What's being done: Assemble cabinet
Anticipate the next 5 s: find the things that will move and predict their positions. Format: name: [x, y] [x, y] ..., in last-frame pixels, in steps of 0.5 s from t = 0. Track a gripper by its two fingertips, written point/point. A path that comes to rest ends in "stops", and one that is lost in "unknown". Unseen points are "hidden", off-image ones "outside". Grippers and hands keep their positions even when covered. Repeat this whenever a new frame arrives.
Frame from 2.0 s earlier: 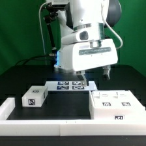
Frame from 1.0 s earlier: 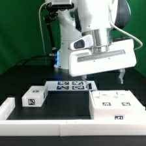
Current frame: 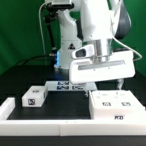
white cabinet body with doors: [115, 107] [115, 107] [115, 107] [113, 106] [109, 101] [107, 96] [106, 94] [107, 94] [107, 94] [109, 97] [111, 99]
gripper: [91, 97]/[116, 93] [92, 104]/[117, 100] [98, 105]/[115, 103] [106, 105]/[107, 105] [100, 96]/[100, 96] [98, 81]/[99, 81] [100, 73]/[100, 73] [102, 71]/[102, 70] [104, 66]/[105, 66] [101, 65]/[101, 65] [104, 64]/[104, 64]

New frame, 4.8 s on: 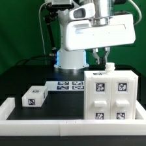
white cabinet top block: [35, 96] [35, 96] [35, 96] [35, 96] [35, 96] [35, 96] [35, 96] [37, 96] [43, 90] [64, 66] [84, 57]
gripper: [102, 64]/[102, 64] [99, 65]/[107, 64] [57, 76]/[81, 74] [31, 80]/[56, 79] [30, 81]/[55, 80] [22, 88]/[47, 87] [23, 93]/[48, 93] [27, 96]/[48, 95] [32, 94]/[49, 94] [51, 66]/[70, 65] [83, 51]/[104, 51]

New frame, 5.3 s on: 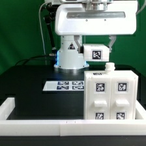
white cabinet body with doors: [111, 99] [111, 99] [111, 99] [111, 99] [111, 99] [112, 99] [112, 99] [112, 98] [114, 98] [116, 98] [117, 97]
white cabinet top block: [96, 52] [102, 53] [108, 56] [113, 60] [114, 65] [115, 65] [113, 65] [111, 65] [113, 65] [116, 65] [118, 64]
gripper: [84, 53]/[105, 52] [90, 52]/[112, 52] [96, 58]/[119, 57] [100, 60]/[122, 59] [100, 66]/[122, 65] [100, 66]/[122, 65] [100, 66]/[122, 65] [102, 65]/[125, 65] [106, 65]/[126, 66] [110, 65]/[127, 66] [118, 65]/[124, 66]

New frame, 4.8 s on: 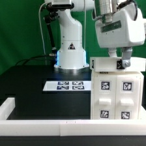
gripper: [115, 65]/[125, 66] [121, 64]/[121, 67] [125, 64]/[119, 67] [127, 54]/[121, 56] [124, 53]/[127, 54] [117, 52]/[143, 49] [110, 53]/[144, 49] [110, 55]/[142, 51] [111, 56]/[137, 51] [113, 61]/[128, 56] [110, 68]/[125, 62]

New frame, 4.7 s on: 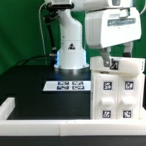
white cabinet body with doors: [117, 97] [117, 97] [117, 97] [117, 97] [117, 97] [117, 97] [115, 96] [113, 95] [113, 95] [113, 94] [112, 95]
white cabinet top block: [117, 65] [118, 65] [119, 65] [119, 65] [118, 66] [117, 66] [116, 65] [116, 64] [116, 64] [115, 65] [115, 66]
gripper: [112, 63]/[127, 58] [112, 67]/[123, 63] [111, 67]/[125, 63] [108, 67]/[129, 64] [107, 66]/[130, 64] [107, 66]/[130, 65] [109, 65]/[123, 64] [112, 64]/[119, 65] [118, 64]/[116, 66] [119, 64]/[113, 67] [121, 61]/[112, 66]

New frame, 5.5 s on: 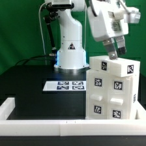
white cabinet top block: [115, 66] [115, 66] [115, 66] [115, 66] [115, 66] [115, 66] [114, 66] [113, 66] [112, 66] [111, 66] [111, 66]
gripper: [123, 54]/[114, 58] [114, 53]/[129, 53] [110, 55]/[135, 52] [102, 55]/[137, 50] [103, 57]/[135, 51] [103, 64]/[131, 58] [102, 68]/[125, 62] [103, 67]/[123, 63] [101, 67]/[124, 64] [101, 66]/[124, 64] [101, 65]/[122, 65]

